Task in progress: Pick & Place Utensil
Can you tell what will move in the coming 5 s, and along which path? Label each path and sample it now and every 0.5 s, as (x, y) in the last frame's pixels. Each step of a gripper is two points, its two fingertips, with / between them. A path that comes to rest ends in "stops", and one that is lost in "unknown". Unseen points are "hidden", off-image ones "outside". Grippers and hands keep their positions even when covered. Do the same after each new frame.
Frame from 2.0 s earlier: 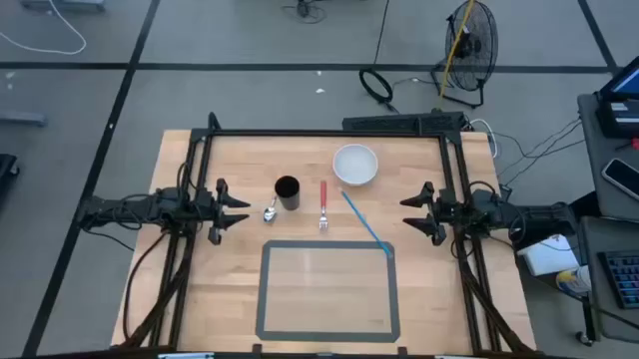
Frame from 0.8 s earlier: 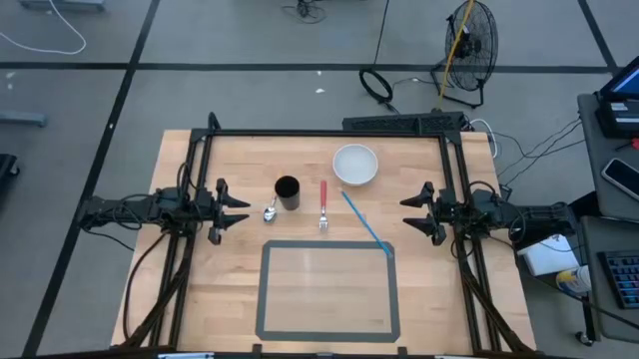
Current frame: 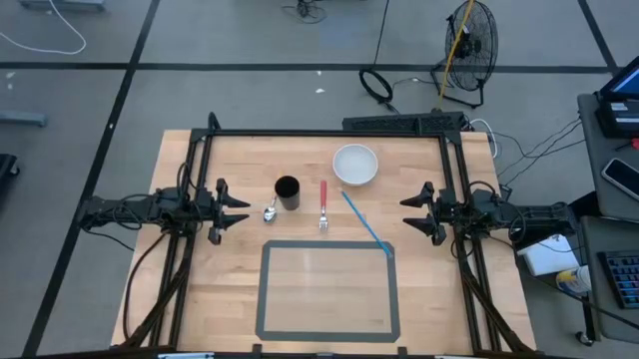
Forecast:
robot's left gripper: (250, 206)/(249, 216) (250, 206)/(249, 216) (250, 206)/(249, 216) (250, 206)/(249, 216) (250, 205)/(249, 215) (239, 193)/(236, 201) (231, 189)/(225, 195) (232, 183)/(227, 189) (218, 170)/(213, 177) (214, 161)/(210, 167) (223, 166)/(220, 171)
robot's right gripper: (403, 219)/(400, 204) (403, 219)/(400, 204) (403, 219)/(400, 204) (403, 219)/(400, 204) (406, 216)/(402, 202) (419, 204)/(409, 196) (418, 191)/(411, 184) (418, 190)/(412, 182) (429, 185)/(420, 176) (420, 174)/(417, 157) (377, 159)/(387, 150)

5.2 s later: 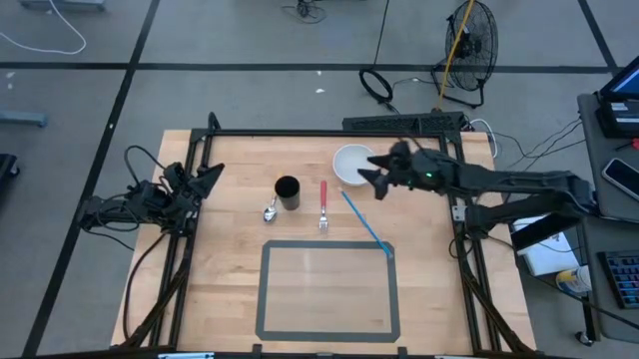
white bowl: (355, 165) (355, 165) (355, 165) (355, 165) (355, 165) (355, 165) (353, 165) (354, 167) (355, 164) (364, 184) (364, 228)
robot's left gripper: (224, 165)/(221, 171) (226, 167)/(223, 172) (227, 167)/(223, 172) (227, 168)/(224, 172) (227, 167)/(224, 172) (229, 169)/(226, 174) (231, 170)/(228, 174) (231, 170)/(228, 175) stops
robot's right gripper: (357, 169)/(365, 159) (371, 136)/(384, 132) (364, 138)/(374, 135) (375, 140)/(387, 138) (367, 153)/(379, 150) (372, 166)/(381, 164) (368, 163)/(372, 162) (370, 162)/(370, 162) (370, 156)/(370, 156) (375, 174)/(375, 174) (373, 214)/(373, 214)

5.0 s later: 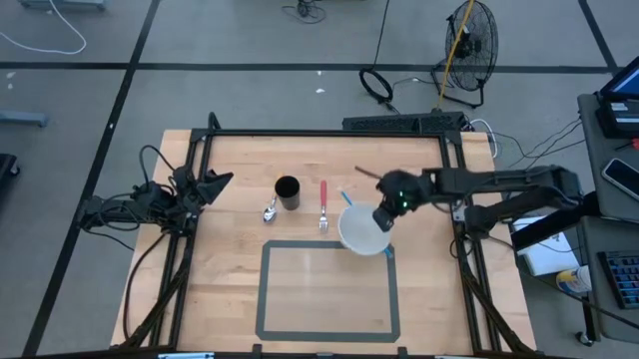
white bowl: (364, 228) (361, 249) (361, 252) (361, 267) (359, 279) (355, 284) (353, 285) stops
robot's left gripper: (233, 175)/(229, 179) (255, 207)/(251, 213) (271, 241)/(269, 249) (285, 261)/(287, 269) (298, 271)/(300, 278) (298, 269)/(300, 276) (297, 272)/(300, 279) (303, 267)/(307, 272) (317, 274)/(322, 280) (322, 275)/(329, 281) (324, 272)/(332, 278)
robot's right gripper: (373, 214)/(373, 214) (369, 233)/(369, 233) (367, 235)/(368, 235) (370, 247)/(370, 247) (359, 259)/(359, 258) (358, 264)/(358, 264) (357, 266)/(358, 263) stops

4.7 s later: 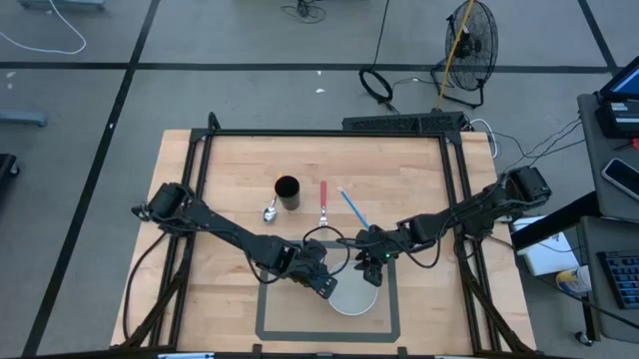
white bowl: (351, 288) (351, 288) (350, 289) (341, 299) (330, 300) (310, 297) (302, 293) stops
robot's left gripper: (321, 273)/(328, 279) (327, 277)/(334, 282) (324, 278)/(331, 283) (326, 282)/(327, 283) (314, 282)/(314, 282) (284, 279)/(285, 279) (286, 274)/(286, 274) (280, 272)/(281, 273) (284, 272)/(286, 274) (285, 267)/(292, 273) (278, 232)/(286, 240)
robot's right gripper: (354, 269)/(355, 261) (353, 268)/(355, 260) (354, 265)/(355, 256) (369, 244)/(369, 236) (377, 237)/(378, 229) (377, 235)/(379, 227) (377, 235)/(379, 227) (377, 235)/(379, 227) (377, 235)/(379, 227) (380, 237)/(382, 230) (375, 237)/(376, 229)

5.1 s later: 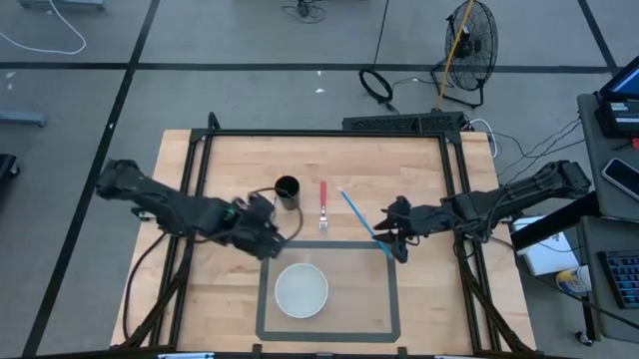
spoon with orange handle: (274, 198) (274, 198) (274, 198) (274, 198) (274, 198) (274, 198) (274, 198) (272, 198) (269, 197) (260, 196) (259, 195)
dark cup: (288, 192) (288, 192) (288, 192) (288, 192) (288, 192) (298, 193) stops
robot's left gripper: (270, 219)/(279, 226) (257, 177)/(266, 184) (255, 169)/(262, 176) (257, 176)/(265, 180) (266, 173)/(273, 175) (271, 186)/(278, 188) (273, 184)/(281, 187) (267, 189)/(275, 192) (260, 191)/(266, 194) (259, 193)/(262, 195) (258, 192)/(260, 193)
robot's right gripper: (372, 237)/(373, 229) (360, 213)/(362, 207) (359, 211)/(361, 205) (359, 210)/(361, 204) (359, 207)/(361, 202) (359, 203)/(361, 198) stops

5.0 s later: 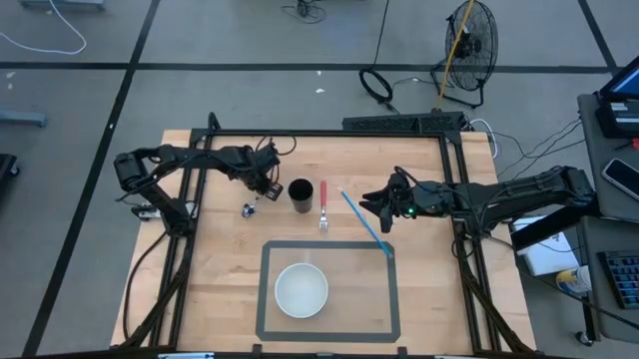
spoon with orange handle: (259, 195) (253, 193) (249, 192) (249, 192) (249, 193) (249, 194) (248, 195) (248, 190) (255, 191) (268, 205) (283, 228)
robot's left gripper: (258, 192)/(260, 193) (256, 183)/(256, 183) (254, 180)/(261, 185) (248, 188)/(255, 193) (251, 193)/(252, 195) (250, 193)/(251, 194) (250, 190)/(251, 192) (252, 181)/(253, 183) (261, 179)/(262, 181) (273, 197)/(274, 198) (287, 222)/(288, 223)

